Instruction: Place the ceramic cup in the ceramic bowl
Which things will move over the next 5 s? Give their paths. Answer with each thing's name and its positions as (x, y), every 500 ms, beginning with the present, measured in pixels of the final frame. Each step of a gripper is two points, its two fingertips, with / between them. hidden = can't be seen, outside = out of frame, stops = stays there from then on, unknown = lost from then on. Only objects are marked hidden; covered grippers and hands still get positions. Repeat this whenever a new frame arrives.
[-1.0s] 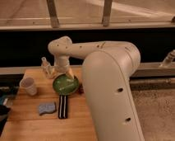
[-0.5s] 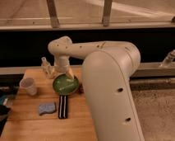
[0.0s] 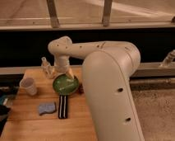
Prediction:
white ceramic cup: (29, 86) (29, 86) (29, 86) (29, 86) (29, 86) (29, 86) (29, 86) (29, 86) (29, 86) (30, 86) (33, 85)
robot's right gripper: (54, 79)/(72, 80) (54, 79)/(72, 80) (54, 78)/(72, 80) (48, 74)/(67, 74) (40, 71)/(58, 69) (33, 74)/(52, 72) (29, 79)/(48, 76) (29, 82)/(48, 79) (31, 84)/(50, 81) (35, 86)/(45, 84) (38, 85)/(39, 85)

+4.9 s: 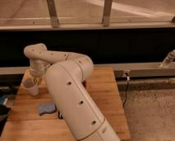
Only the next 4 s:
white ceramic cup: (31, 87) (38, 80) (46, 74) (53, 67) (58, 71) (62, 75) (64, 78) (63, 79) (65, 80)
robot's right gripper: (37, 85)/(39, 85) (39, 81)/(40, 81) (48, 71)/(49, 71) (59, 67)/(61, 67) (70, 70)/(71, 70) (71, 75)/(72, 76) (68, 78)/(72, 79) (62, 78)/(76, 81) (60, 76)/(77, 80)

